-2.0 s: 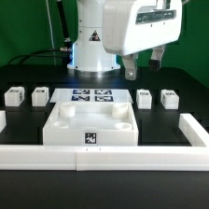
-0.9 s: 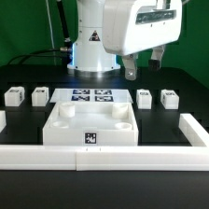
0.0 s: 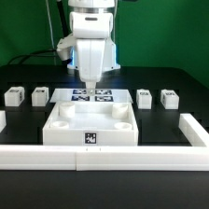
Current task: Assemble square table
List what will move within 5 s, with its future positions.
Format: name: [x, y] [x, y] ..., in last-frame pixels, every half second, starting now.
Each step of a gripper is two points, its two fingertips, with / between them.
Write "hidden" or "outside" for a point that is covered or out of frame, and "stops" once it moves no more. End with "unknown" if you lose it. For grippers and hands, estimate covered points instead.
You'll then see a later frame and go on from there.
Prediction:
white square tabletop: [91, 124] [91, 124] [91, 124] [92, 125] [93, 125] [108, 128] [135, 133] [143, 133] stops
gripper: [91, 94]/[90, 83] [90, 105]/[90, 93] [90, 114]/[91, 103] [91, 109]/[91, 107] [90, 109]/[91, 107] [103, 112]/[103, 110] [129, 118]/[128, 116] [132, 118]/[132, 116] [132, 117]/[131, 116] [132, 124]/[130, 111] [132, 124]/[129, 110]

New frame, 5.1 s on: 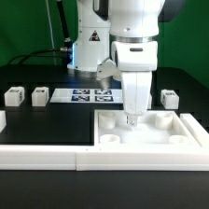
white table leg with tags: [170, 99] [170, 99] [170, 99] [170, 99] [170, 99] [170, 99] [170, 99] [170, 99] [170, 99] [171, 99] [170, 94]
gripper: [132, 124]/[129, 110] [144, 109]/[148, 96] [160, 98]/[177, 90] [166, 95]/[192, 91] [166, 93]/[194, 91] [163, 92]/[190, 91] [163, 95]/[190, 95] [164, 97]/[191, 97] [163, 99]/[188, 99] [169, 99]/[181, 99] [170, 99]/[181, 99]

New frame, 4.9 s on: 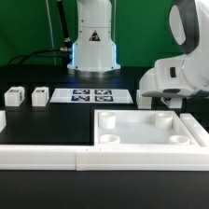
white square tabletop: [144, 133] [144, 133] [144, 133] [144, 133] [144, 133] [144, 133] [144, 133] [144, 133] [144, 133] [146, 133] [149, 132]
white table leg with tags: [171, 99] [164, 76] [161, 64] [163, 69] [165, 73] [168, 79] [170, 84] [175, 96] [180, 107] [184, 114] [188, 117]
gripper: [170, 99]/[181, 99] [161, 79]/[174, 78] [158, 64]/[171, 63] [158, 51]/[174, 50] [162, 56]/[178, 55] [158, 62]/[175, 61] [161, 68]/[178, 67] [168, 86]/[186, 84] [171, 95]/[188, 93] [176, 100]/[193, 98] [179, 103]/[196, 101]

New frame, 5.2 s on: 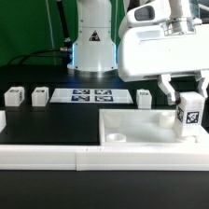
gripper: [180, 103]/[197, 101] [169, 104]/[206, 100] [169, 104]/[207, 100] [172, 102]/outside [171, 107]/outside [172, 110]/outside [179, 108]/[199, 106] [178, 110]/[196, 113] [184, 109]/[196, 116] [182, 107]/[205, 118] [173, 109]/outside

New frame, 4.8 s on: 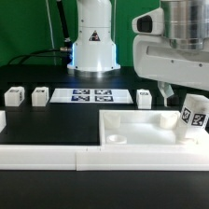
white table leg with tags: [193, 119] [193, 119] [190, 118] [189, 118] [189, 119] [189, 119] [189, 119] [188, 119] [188, 119] [187, 119] [186, 120]
gripper: [175, 108]/outside [172, 112]/outside [179, 114]/[204, 113] [181, 113]/[200, 116] [180, 113]/[192, 117] [179, 113]/[187, 118] [173, 111]/[207, 116] [170, 116]/outside [178, 116]/[204, 114] [179, 115]/[197, 117] [181, 113]/[190, 118]

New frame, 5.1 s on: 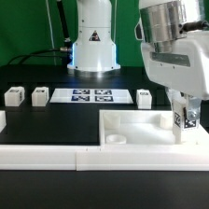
white table leg with tags: [186, 120] [189, 120] [189, 120] [187, 120] [189, 121] [190, 121] [190, 121] [190, 121] [187, 121] stops
gripper: [181, 113]/[190, 118] [172, 113]/outside [168, 115]/outside [175, 115]/[203, 114] [180, 113]/[196, 117] [183, 113]/[188, 119] [182, 112]/outside [168, 115]/outside [169, 117]/[204, 116] [179, 114]/[198, 117] [185, 115]/[194, 121]

